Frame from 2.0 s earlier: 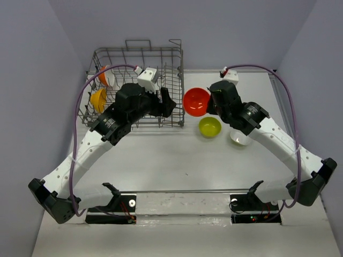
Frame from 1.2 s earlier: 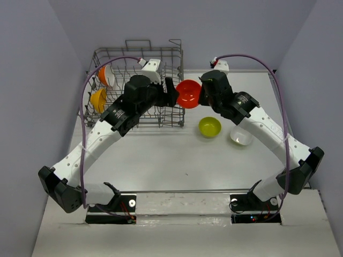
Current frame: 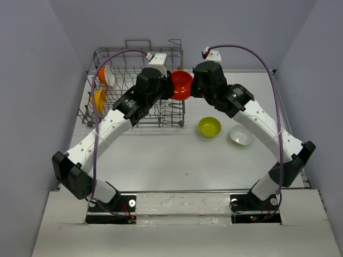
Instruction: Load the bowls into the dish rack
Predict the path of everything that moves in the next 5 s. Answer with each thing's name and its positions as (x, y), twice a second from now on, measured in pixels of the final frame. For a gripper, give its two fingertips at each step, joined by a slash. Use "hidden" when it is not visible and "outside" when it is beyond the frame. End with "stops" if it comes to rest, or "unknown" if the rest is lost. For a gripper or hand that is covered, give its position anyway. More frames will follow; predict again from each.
red bowl: (181, 85) (181, 87) (181, 88) (182, 88) (181, 87) (141, 58) (114, 41) (113, 49) (113, 56) (114, 62) (114, 64)
robot's left gripper: (170, 86)/(175, 86) (167, 84)/(175, 85) (168, 84)/(174, 84) (171, 85)/(174, 85) (170, 85)/(171, 85) (161, 73)/(162, 73) (99, 42)/(100, 41) (106, 52)/(107, 52) (101, 53)/(101, 53) (105, 59)/(105, 59) (107, 63)/(107, 63)
robot's right gripper: (193, 85)/(193, 85) (192, 86)/(192, 86) (193, 88)/(193, 88) (194, 87)/(194, 87) (193, 86)/(194, 86) (194, 85)/(205, 86) (219, 113)/(231, 114) (224, 126)/(236, 127) stops

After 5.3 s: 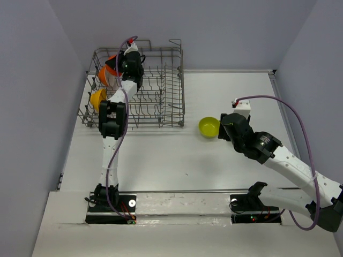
red bowl: (115, 65) (115, 66) (117, 67) (120, 71) (121, 75) (121, 76) (122, 76) (122, 76) (122, 76) hidden hidden
robot's left gripper: (106, 63)/(107, 63) (108, 64)/(109, 64) (111, 65)/(111, 65) (115, 67)/(117, 68) (114, 68)/(121, 72) (113, 68)/(122, 73) (118, 64)/(128, 69) (134, 54)/(147, 58) (134, 45)/(155, 46) (136, 76)/(155, 78) (134, 76)/(153, 78)
robot's right gripper: (221, 127)/(233, 128) (221, 128)/(233, 128) (221, 128)/(233, 128) (222, 127)/(234, 128) (222, 127)/(234, 128) (222, 127)/(234, 128) (222, 128)/(234, 129) (225, 125)/(238, 127) (223, 125)/(232, 127) (214, 124)/(221, 125) (217, 126)/(224, 127)

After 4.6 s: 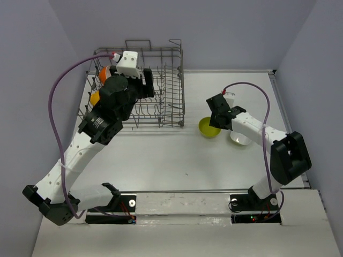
lime green bowl: (210, 127) (210, 127) (210, 127) (208, 126) (212, 110) (215, 96) (208, 96) (199, 94) (196, 93) (194, 92) (184, 83)
robot's left gripper: (133, 75)/(153, 77) (134, 76)/(154, 78) (136, 77)/(155, 80) (137, 78)/(156, 80) (144, 81)/(162, 84) (162, 81)/(178, 85) (178, 82)/(191, 85) (180, 84)/(193, 87) (179, 87)/(188, 89) (183, 89)/(186, 89) (180, 89)/(182, 89)
robot's right gripper: (215, 123)/(222, 125) (217, 127)/(224, 128) (216, 127)/(222, 128) (217, 129)/(220, 130) (222, 123)/(222, 123) (231, 96)/(231, 96) (221, 96)/(221, 96) (208, 97)/(208, 97) (208, 92)/(208, 92) (206, 92)/(206, 92) (202, 92)/(202, 92)

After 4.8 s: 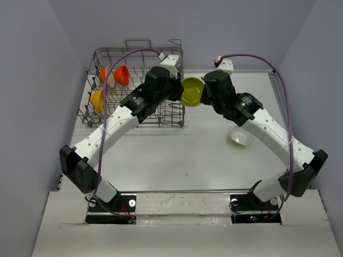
lime green bowl: (192, 92) (172, 70) (151, 48) (135, 34) (133, 43) (130, 52) (129, 58) (130, 63) (133, 65) stops
robot's left gripper: (181, 89)/(183, 89) (177, 88)/(178, 88) (162, 58)/(163, 58) (120, 34)/(121, 34) (122, 48)/(122, 48) (121, 50)/(121, 50) (121, 57)/(121, 57) (123, 60)/(123, 60) (126, 62)/(127, 62) (128, 63)/(128, 63) (129, 63)/(129, 63)
robot's right gripper: (204, 92)/(204, 92) (197, 91)/(203, 91) (206, 91)/(217, 93) (224, 117)/(236, 118) (224, 126)/(236, 126) stops

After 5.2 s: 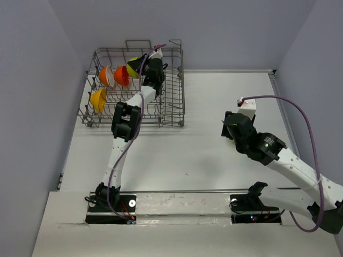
lime green bowl: (135, 67) (139, 72) (138, 76) (138, 76) (138, 76) hidden hidden (138, 76) stops
robot's left gripper: (129, 63)/(130, 63) (138, 66)/(140, 68) (137, 66)/(142, 69) (135, 66)/(142, 72) (132, 56)/(140, 61) (133, 42)/(147, 45) (139, 40)/(159, 42) (141, 88)/(158, 92) (139, 92)/(156, 96) (140, 93)/(157, 97) (142, 94)/(158, 98)
robot's right gripper: (226, 124)/(238, 125) (226, 125)/(238, 126) (226, 125)/(238, 126) (226, 125)/(238, 126) (225, 125)/(237, 126) (228, 123)/(240, 125) (247, 122)/(259, 127) (243, 137)/(250, 141) (245, 137)/(252, 142) (251, 137)/(258, 142) (249, 138)/(252, 140)

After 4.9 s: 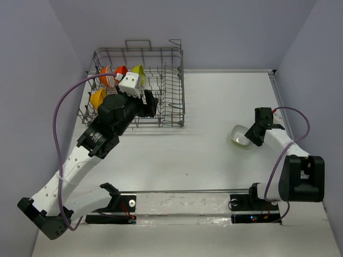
white square bowl: (241, 135) (231, 135) (223, 136) (216, 145) (214, 146) (214, 146) hidden (214, 146) stops
robot's left gripper: (141, 94)/(158, 98) (147, 98)/(162, 102) (164, 116)/(178, 125) (175, 124)/(187, 134) (183, 133)/(194, 144) (189, 138)/(198, 150) (203, 140)/(210, 152) (214, 143)/(217, 156) (216, 145)/(218, 157) (214, 149)/(215, 160) (215, 154)/(215, 154)
robot's right gripper: (249, 138)/(253, 141) (248, 138)/(248, 138) (234, 139)/(234, 139) (226, 146)/(226, 146) (223, 146)/(225, 147) (227, 134)/(234, 136) (241, 117)/(250, 120) (249, 106)/(258, 110) (247, 105)/(256, 109) stops

